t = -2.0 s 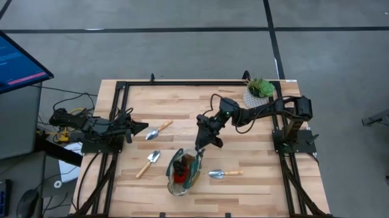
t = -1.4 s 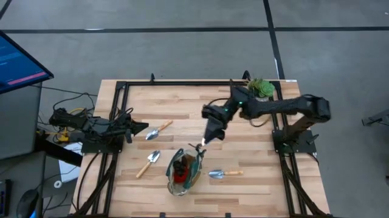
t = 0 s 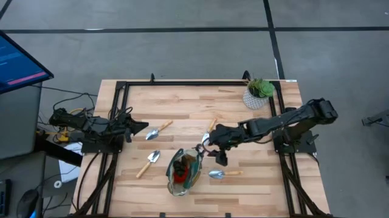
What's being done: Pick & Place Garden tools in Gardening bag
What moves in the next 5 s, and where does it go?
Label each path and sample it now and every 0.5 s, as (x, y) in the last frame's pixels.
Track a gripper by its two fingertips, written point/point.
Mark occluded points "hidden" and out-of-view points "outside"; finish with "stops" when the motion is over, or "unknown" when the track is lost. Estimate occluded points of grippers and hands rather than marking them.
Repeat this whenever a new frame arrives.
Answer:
robot's left gripper: (149, 124)/(149, 124) (149, 124)/(149, 124) (149, 124)/(149, 124) (149, 124)/(149, 124) (149, 124)/(149, 124) (149, 124)/(149, 124) (149, 124)/(149, 124) (149, 124)/(149, 124) (149, 123)/(149, 123) (149, 122)/(149, 122) (145, 112)/(144, 112)
robot's right gripper: (207, 155)/(208, 146) (201, 151)/(202, 141) (197, 148)/(198, 139) (204, 148)/(206, 138) (203, 152)/(205, 142) (202, 148)/(203, 138) (204, 152)/(206, 142) (191, 150)/(192, 143) (193, 148)/(193, 139) (212, 137)/(214, 126) (229, 137)/(234, 128)

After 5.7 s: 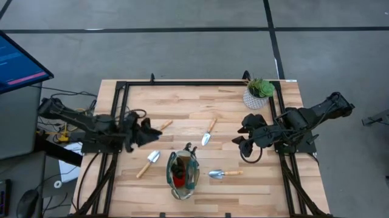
wooden-handled trowel: (159, 130) (159, 130) (159, 130) (159, 130) (158, 128) (161, 126) (160, 128) (156, 132) (154, 144) (159, 153) (166, 154)
robot's left gripper: (161, 133)/(159, 137) (160, 112)/(163, 116) (164, 113)/(166, 117) (166, 121)/(169, 125) (167, 125)/(168, 127) (169, 126)/(169, 126) (173, 111)/(173, 111) (152, 120)/(152, 120) (154, 138)/(153, 138) (157, 151)/(157, 151) (165, 151)/(165, 151)

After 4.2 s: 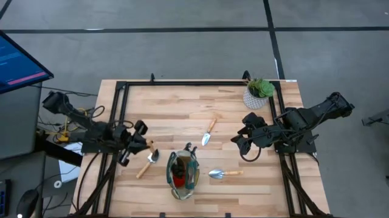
wooden-handled trowel: (153, 151) (163, 154) (168, 154) (168, 155) (169, 156) (170, 156) (172, 155) (172, 155) (172, 156) (170, 160) (170, 160)
robot's left gripper: (150, 145)/(150, 145) (161, 152)/(161, 152) (167, 151)/(167, 151) (167, 152)/(167, 152) (169, 152)/(169, 152) (171, 153)/(171, 153) (173, 150)/(173, 151) (174, 151)/(174, 152) (175, 151)/(174, 153) (175, 149)/(173, 157) (165, 139)/(160, 149)

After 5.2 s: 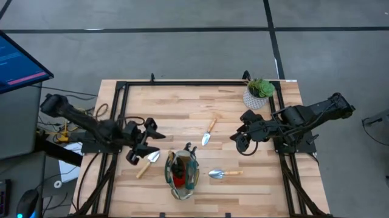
robot's left gripper: (164, 139)/(159, 149) (160, 140)/(157, 147) (156, 149)/(153, 155) (156, 148)/(154, 153) (157, 144)/(156, 148) (157, 145)/(157, 147) (152, 132)/(150, 133) (148, 123)/(145, 124) (148, 114)/(145, 114) (150, 106)/(146, 106) (158, 109)/(156, 110)
robot's right gripper: (230, 137)/(236, 130) (230, 145)/(236, 137) (231, 167)/(234, 157) (236, 180)/(247, 180) (227, 172)/(237, 175) (226, 176)/(236, 180) (231, 168)/(241, 171) (229, 181)/(235, 172) (241, 174)/(240, 163) (238, 170)/(236, 159) (223, 173)/(221, 162)

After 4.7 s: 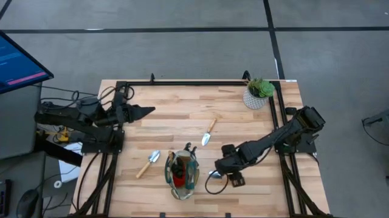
wooden-handled trowel: (225, 174) (224, 173) (223, 172) (224, 173) (225, 173) hidden hidden hidden hidden (224, 137) (229, 136)
robot's left gripper: (154, 108)/(151, 108) (157, 109)/(155, 109) (157, 103)/(154, 102) (159, 102)/(157, 102) (159, 102)/(157, 102) (159, 102)/(156, 102) (160, 105)/(156, 105) (160, 107)/(156, 107) (160, 108)/(156, 108) stops
robot's right gripper: (229, 175)/(226, 164) (222, 168)/(221, 158) (222, 170)/(220, 160) (228, 172)/(226, 163) (226, 176)/(223, 166) (223, 180)/(224, 170) (227, 187)/(228, 176) (230, 186)/(231, 179) (223, 170)/(224, 167) (222, 138)/(222, 135) (225, 142)/(224, 139)

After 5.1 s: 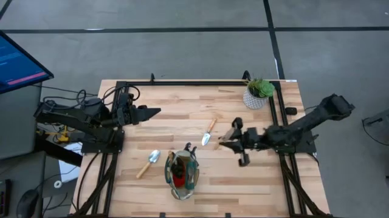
wooden-handled trowel: (225, 138) (205, 153) (200, 157) (198, 159) (195, 160) stops
robot's right gripper: (220, 144)/(219, 141) (202, 155)/(202, 152) (197, 162)/(196, 159) (197, 157)/(197, 155) (194, 159)/(194, 157) stops

